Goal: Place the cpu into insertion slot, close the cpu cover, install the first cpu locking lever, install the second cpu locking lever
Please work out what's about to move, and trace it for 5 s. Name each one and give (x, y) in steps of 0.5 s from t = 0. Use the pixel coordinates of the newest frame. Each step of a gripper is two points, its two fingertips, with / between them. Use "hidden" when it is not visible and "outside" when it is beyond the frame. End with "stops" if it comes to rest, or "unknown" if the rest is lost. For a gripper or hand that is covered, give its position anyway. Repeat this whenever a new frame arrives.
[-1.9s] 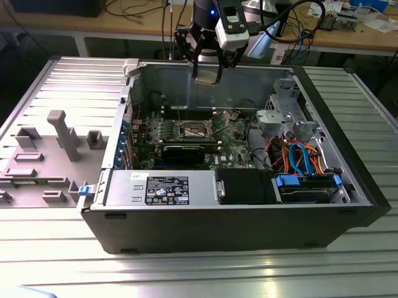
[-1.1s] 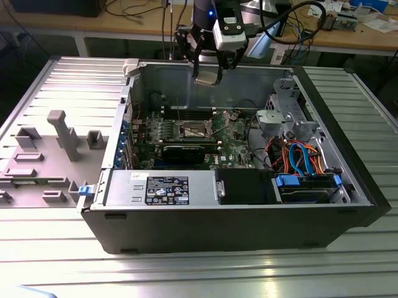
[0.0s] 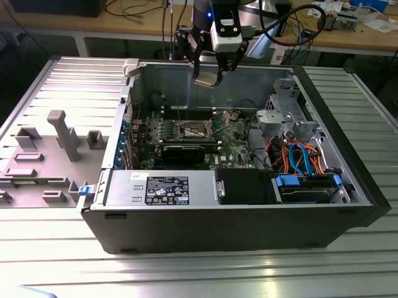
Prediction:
silver CPU chip: (206, 79) (207, 79) (207, 80) (207, 80) (207, 81) (207, 82) (207, 84) (207, 86) (206, 88) (205, 91) (205, 92)
gripper: (217, 83)/(198, 78) (217, 83)/(198, 78) (217, 84)/(198, 78) (217, 85)/(198, 79) (217, 86)/(199, 79) (217, 87)/(199, 80) (217, 88)/(199, 81) (216, 91)/(200, 83) (215, 93)/(200, 85) (215, 96)/(200, 87) (214, 99)/(201, 89)

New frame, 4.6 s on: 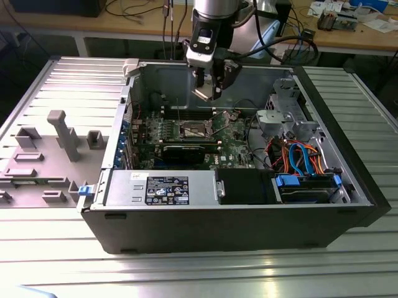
silver CPU chip: (205, 91) (205, 93) (205, 93) (205, 94) (205, 94) (205, 95) (205, 96) (205, 99) (205, 102) stops
gripper: (215, 97)/(200, 88) (214, 99)/(201, 89) (214, 100)/(201, 90) (214, 101)/(201, 90) (214, 101)/(201, 90) (214, 101)/(201, 90) (213, 102)/(201, 92) (213, 106)/(202, 95) (212, 109)/(203, 97) stops

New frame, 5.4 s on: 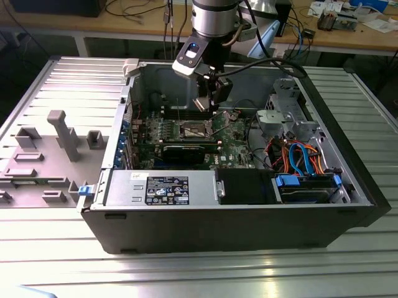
silver CPU chip: (205, 102) (205, 103) (204, 104) (204, 106) (204, 108) (204, 109) (203, 109) stops
gripper: (212, 110)/(203, 98) (212, 110)/(203, 98) (211, 111)/(204, 99) (211, 114)/(204, 101) (210, 116)/(205, 103) (209, 117)/(204, 104) stops

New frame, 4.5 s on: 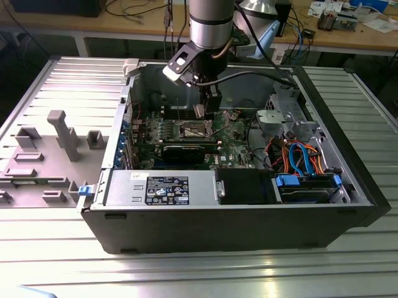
silver CPU chip: (203, 110) (202, 112) (202, 113) (202, 115) (202, 116) (202, 117) (201, 119) (198, 122) stops
gripper: (208, 118)/(204, 105) (208, 120)/(204, 107) (207, 122)/(204, 110) (206, 124)/(203, 111) (205, 124)/(203, 112) (204, 126)/(203, 114) (204, 126)/(203, 114) (202, 128)/(201, 116) (199, 131)/(198, 118) stops

